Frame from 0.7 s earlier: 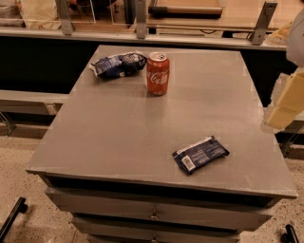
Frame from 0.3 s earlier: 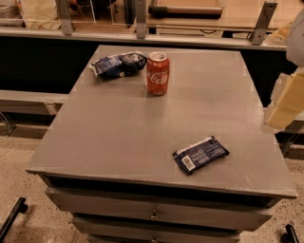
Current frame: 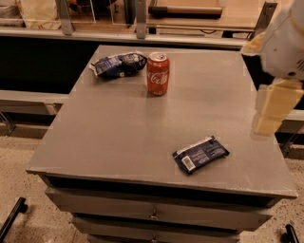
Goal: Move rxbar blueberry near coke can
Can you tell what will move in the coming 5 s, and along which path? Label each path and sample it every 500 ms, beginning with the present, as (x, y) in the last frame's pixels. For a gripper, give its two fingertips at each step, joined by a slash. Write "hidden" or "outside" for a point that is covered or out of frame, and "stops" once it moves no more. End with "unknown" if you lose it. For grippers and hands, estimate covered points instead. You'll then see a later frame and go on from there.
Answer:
dark blue rxbar: (200, 155) (200, 155) (200, 155) (200, 155) (200, 155) (200, 155) (200, 155) (200, 155) (199, 153) (198, 151) (201, 147)
robot gripper with yellow fingers: (259, 138)/(241, 52) (246, 153)/(207, 82) (244, 167)/(193, 104) (244, 172)/(191, 110) (240, 175)/(188, 113) (234, 176)/(183, 114) (231, 177)/(180, 117) (224, 177)/(179, 120) (214, 168)/(185, 129) (205, 161)/(192, 137) (209, 156)/(194, 134)

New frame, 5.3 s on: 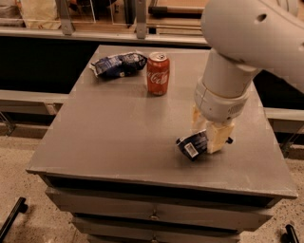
dark blue rxbar: (204, 143) (209, 118) (209, 95) (204, 84) (203, 82) (198, 85) (192, 88) (189, 91) stops
robot gripper with yellow fingers: (212, 151)/(196, 130) (216, 125)/(202, 106) (215, 101)/(203, 84) (209, 91)/(200, 75) (207, 89)/(200, 73) (201, 92)/(196, 76) (195, 95)/(191, 80) (190, 97)/(188, 83) (188, 99)/(187, 84) (187, 97)/(186, 82) (188, 100)/(187, 79)

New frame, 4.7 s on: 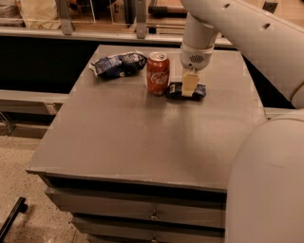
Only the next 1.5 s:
robot gripper with yellow fingers: (187, 96)/(186, 82) (189, 102)/(188, 77) (200, 104)/(194, 66) (210, 104)/(200, 57)

